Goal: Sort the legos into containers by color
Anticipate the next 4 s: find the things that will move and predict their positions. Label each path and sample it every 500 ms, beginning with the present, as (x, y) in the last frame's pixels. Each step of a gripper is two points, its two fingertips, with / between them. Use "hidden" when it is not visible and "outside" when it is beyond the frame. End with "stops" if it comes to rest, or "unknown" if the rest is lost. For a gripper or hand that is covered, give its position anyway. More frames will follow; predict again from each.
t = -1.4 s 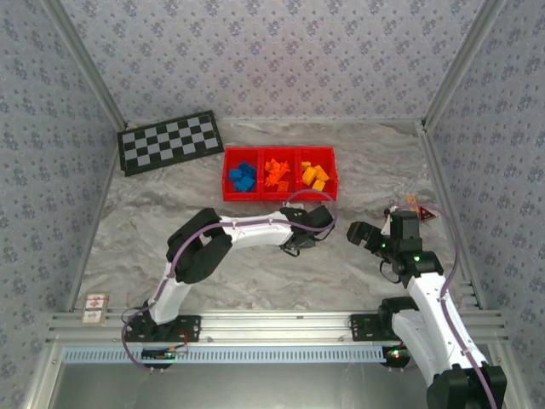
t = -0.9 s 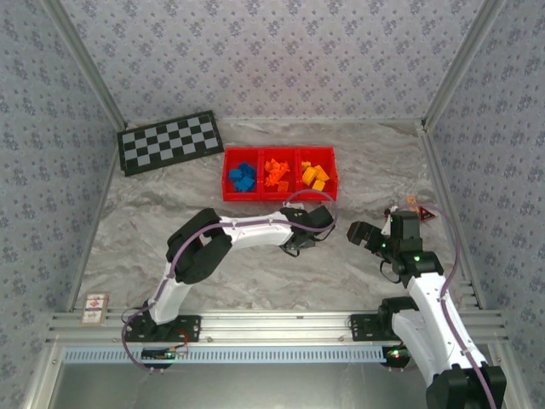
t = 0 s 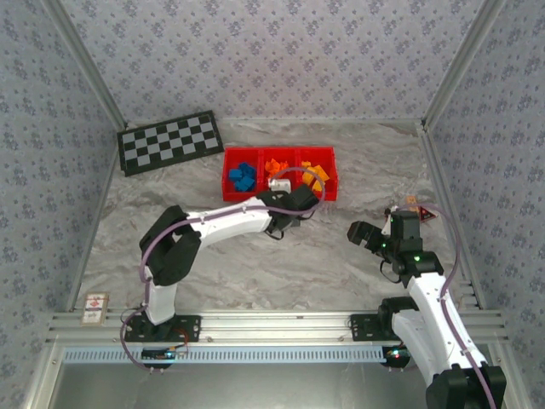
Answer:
robot's left gripper: (275, 213)/(284, 212) (269, 154)/(277, 153) (273, 150)/(284, 148) (267, 149)/(291, 148) (210, 159)/(242, 155) (156, 203)/(188, 196) (147, 201)/(180, 194) (138, 216)/(168, 206) (153, 199)/(182, 195)
robot's right gripper: (354, 230)/(379, 242) (354, 230)/(380, 242) (353, 232)/(379, 244) (353, 232)/(379, 244) (353, 218)/(378, 231) (366, 198)/(397, 203) (376, 207)/(405, 214) (367, 196)/(397, 200) (368, 195)/(398, 199)

